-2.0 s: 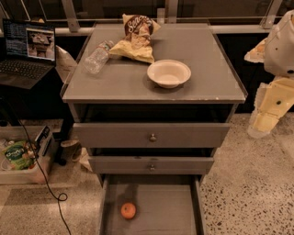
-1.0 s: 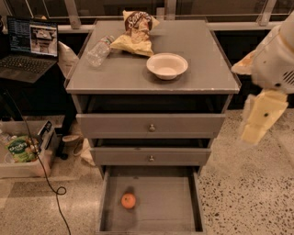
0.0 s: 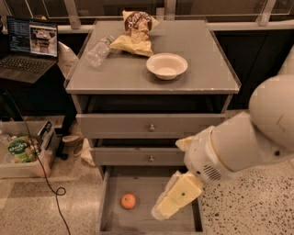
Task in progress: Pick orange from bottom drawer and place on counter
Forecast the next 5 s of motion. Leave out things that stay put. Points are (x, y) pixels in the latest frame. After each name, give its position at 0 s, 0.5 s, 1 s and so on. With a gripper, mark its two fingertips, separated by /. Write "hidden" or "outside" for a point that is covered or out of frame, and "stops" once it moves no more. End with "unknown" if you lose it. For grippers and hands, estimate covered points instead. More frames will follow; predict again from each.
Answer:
robot gripper: (157, 217)/(176, 144) (132, 220)/(159, 157) (130, 219)/(159, 157) (128, 213)/(158, 159) (131, 193)/(152, 147) (134, 189)/(149, 142) (132, 191)/(152, 147) (147, 195)/(165, 157) (155, 197)/(172, 164) (158, 200)/(176, 168) (152, 203)/(176, 169)

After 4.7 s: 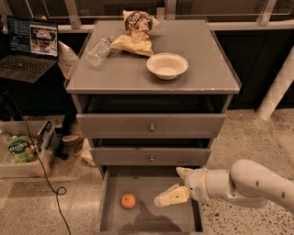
robot gripper: (156, 202)/(177, 168) (151, 203)/(175, 169) (149, 195)/(173, 165) (147, 189)/(169, 162) (142, 189)/(164, 163) (136, 191)/(157, 167) (129, 193)/(151, 170) (127, 194)/(149, 171) (124, 194)/(147, 173) (122, 195)/(146, 174) (122, 196)/(147, 177)

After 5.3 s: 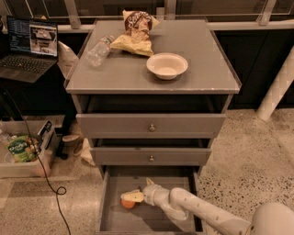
orange: (128, 201) (128, 201) (128, 201) (128, 201) (128, 201) (129, 200) (129, 200) (133, 196) stops
robot gripper: (121, 197)/(147, 179) (120, 200)/(145, 182) (118, 203)/(144, 185) (117, 204)/(143, 187) (117, 205)/(142, 188) (118, 203)/(141, 188) (120, 201)/(141, 189) (124, 198)/(138, 189) (124, 198)/(138, 190) (123, 198)/(137, 189) (123, 197)/(138, 187)

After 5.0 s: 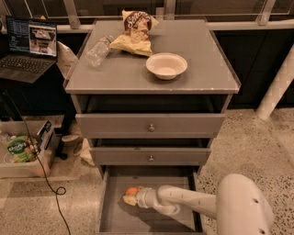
orange: (133, 194) (137, 196) (140, 196) (141, 194) (141, 196) (141, 192) (138, 182) (134, 170) (127, 159) (125, 155) (118, 142)
robot gripper: (123, 197)/(138, 187) (128, 200)/(140, 187) (131, 201)/(141, 186) (131, 201)/(142, 185) (131, 202)/(142, 186) (130, 198)/(142, 182) (127, 189)/(139, 170) (122, 179)/(133, 157) (114, 171)/(124, 145) (112, 167)/(122, 139) (105, 155)/(115, 126)

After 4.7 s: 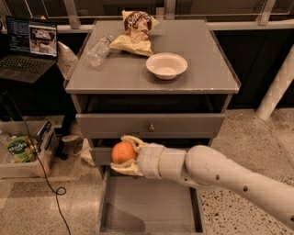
orange: (124, 153) (115, 136) (100, 114) (93, 98) (91, 92) (90, 93) (97, 86) (106, 76) (111, 69) (113, 63) (116, 56)
robot gripper: (111, 165)/(122, 138) (103, 150)/(111, 120) (90, 130)/(95, 98) (84, 114)/(87, 82) (82, 109)/(84, 77) (81, 109)/(84, 77) (88, 102)/(91, 71) (98, 92)/(102, 62) (103, 84)/(107, 55) (106, 77)/(110, 50) (109, 71)/(113, 44)

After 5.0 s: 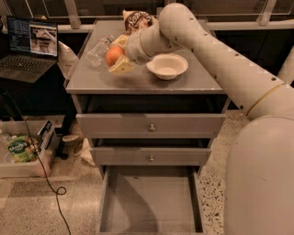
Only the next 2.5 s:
orange: (116, 56) (121, 57) (127, 57) stops
robot gripper: (109, 71)/(113, 44) (115, 70)/(119, 45) (120, 70)/(125, 47) stops

